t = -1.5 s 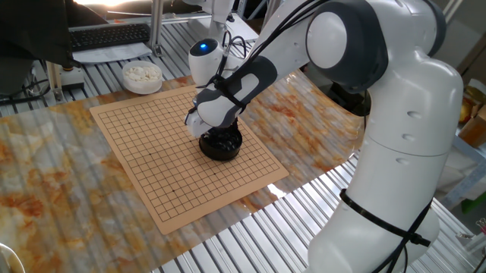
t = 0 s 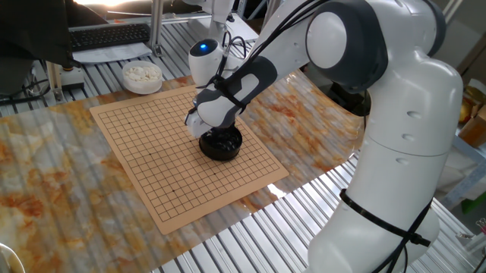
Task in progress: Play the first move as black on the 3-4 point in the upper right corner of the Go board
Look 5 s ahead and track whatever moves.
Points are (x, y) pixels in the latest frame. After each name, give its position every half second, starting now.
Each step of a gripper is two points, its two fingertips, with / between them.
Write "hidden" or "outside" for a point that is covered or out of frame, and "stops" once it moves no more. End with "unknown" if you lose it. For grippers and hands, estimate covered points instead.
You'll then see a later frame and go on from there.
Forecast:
black Go stone: (219, 140) (218, 140) (218, 139) (218, 139) (217, 134) (218, 129) (216, 127) (212, 127) (206, 127) (201, 124) (196, 118)
gripper: (234, 128)/(213, 143) (234, 128)/(213, 143) (234, 128)/(213, 143) (222, 136)/(222, 136) (221, 133)/(221, 133) (220, 126)/(220, 126) (218, 125)/(218, 125) (214, 125)/(214, 125) (205, 126)/(205, 126) (202, 124)/(202, 124) (196, 119)/(196, 119)

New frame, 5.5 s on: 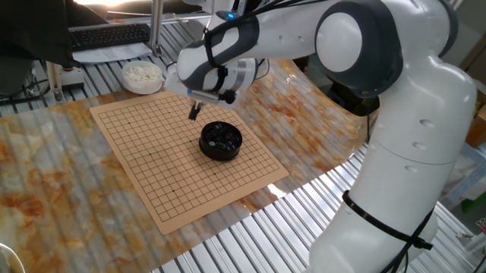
black Go stone: (192, 118) (191, 119) (191, 119) (191, 119) (191, 118) (184, 112) (175, 112) (168, 114) (168, 114) (165, 116) (159, 114)
gripper: (192, 118)/(192, 118) (190, 119)/(190, 119) (190, 119)/(190, 119) (191, 119)/(191, 119) (190, 118)/(190, 118) (181, 111)/(181, 111) (174, 113)/(174, 113) (168, 114)/(168, 114) (168, 114)/(168, 114) (165, 116)/(165, 116) (158, 114)/(158, 114)

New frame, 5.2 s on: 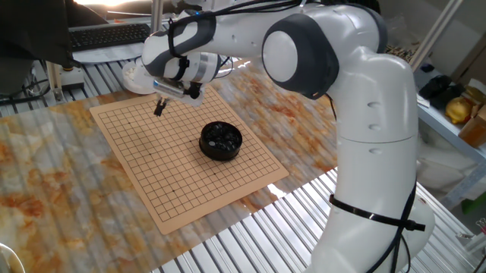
black Go stone: (157, 114) (145, 114) (142, 113) (136, 115) (131, 116) (125, 114) (124, 114) (123, 114) (122, 116) (122, 119) (122, 122)
gripper: (158, 114)/(158, 114) (144, 114)/(144, 114) (142, 113)/(142, 113) (136, 114)/(136, 114) (134, 116)/(134, 116) (126, 114)/(126, 114) (124, 114)/(124, 114) (123, 114)/(123, 114) (121, 116)/(121, 116) (122, 120)/(122, 120) (122, 122)/(122, 122)

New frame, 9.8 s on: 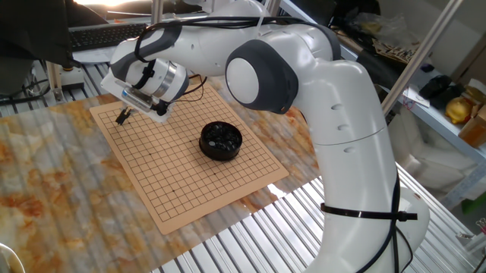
gripper: (119, 122)/(119, 122) (119, 122)/(119, 122) (119, 122)/(119, 122) (119, 123)/(119, 123) (119, 123)/(119, 123) (119, 123)/(119, 123) (119, 123)/(119, 123) (119, 123)/(119, 123) (119, 123)/(119, 123) (130, 127)/(105, 113) (131, 126)/(106, 112)

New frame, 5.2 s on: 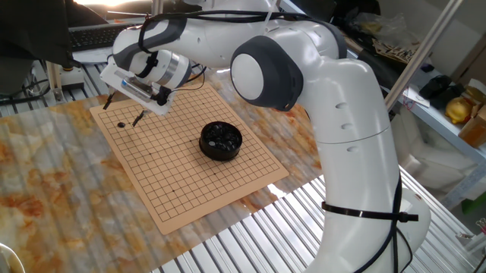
gripper: (132, 124)/(107, 110) (133, 123)/(107, 108) (134, 121)/(109, 106) (140, 115)/(113, 102) (145, 114)/(118, 101) (151, 111)/(123, 100) (158, 108)/(130, 100) (165, 105)/(136, 100) (170, 102)/(142, 98) (174, 101)/(146, 99) (180, 99)/(152, 99)

